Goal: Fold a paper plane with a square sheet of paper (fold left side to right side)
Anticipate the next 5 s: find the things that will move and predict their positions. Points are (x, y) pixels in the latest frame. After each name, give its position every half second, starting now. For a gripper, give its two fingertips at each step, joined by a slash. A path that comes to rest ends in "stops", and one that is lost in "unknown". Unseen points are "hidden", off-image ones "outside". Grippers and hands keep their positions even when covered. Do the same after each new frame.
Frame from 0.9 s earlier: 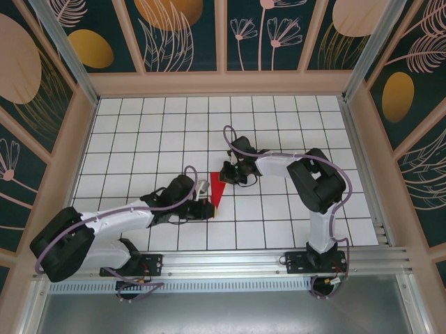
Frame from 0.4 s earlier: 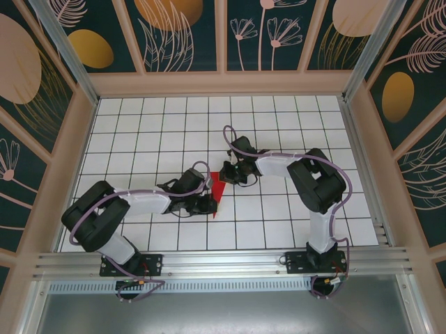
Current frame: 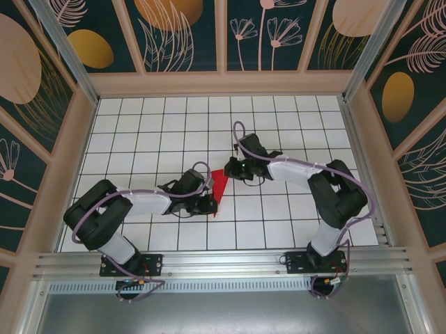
red folded paper: (218, 187) (218, 188) (218, 187) (219, 186) (220, 185) (219, 185) (222, 186) (239, 187) (242, 187) (242, 187) (242, 183)
robot's left gripper: (217, 210)/(217, 209) (217, 209)/(217, 209) (217, 208)/(217, 208) (217, 207)/(217, 207) (206, 180)/(219, 180) (177, 170)/(198, 167) stops
robot's right gripper: (225, 173)/(227, 174) (218, 188)/(219, 188) (224, 177)/(225, 177) (236, 160)/(238, 160) (237, 145)/(251, 150) (219, 183)/(234, 186) (228, 181)/(228, 181) (251, 177)/(262, 178) (239, 192)/(254, 193) (239, 193)/(247, 194) (238, 195)/(244, 196)

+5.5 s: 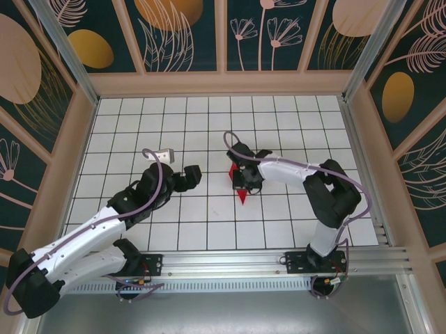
red folded paper: (240, 178) (236, 136) (242, 140) stops
robot's left gripper: (173, 172)/(196, 168) (173, 173)/(196, 170) (175, 174)/(197, 172) (175, 175)/(198, 173) (175, 176)/(198, 174) (161, 170)/(185, 164) (118, 155)/(144, 146) (105, 169)/(131, 159) (115, 161)/(141, 155) (112, 155)/(137, 148) (114, 157)/(138, 150)
robot's right gripper: (242, 186)/(243, 186) (239, 146)/(240, 146) (244, 148)/(245, 148) (242, 150)/(246, 150) (242, 151)/(248, 151) (244, 142)/(259, 140) (294, 150)/(318, 157) (303, 155)/(326, 161) (303, 149)/(326, 154) stops

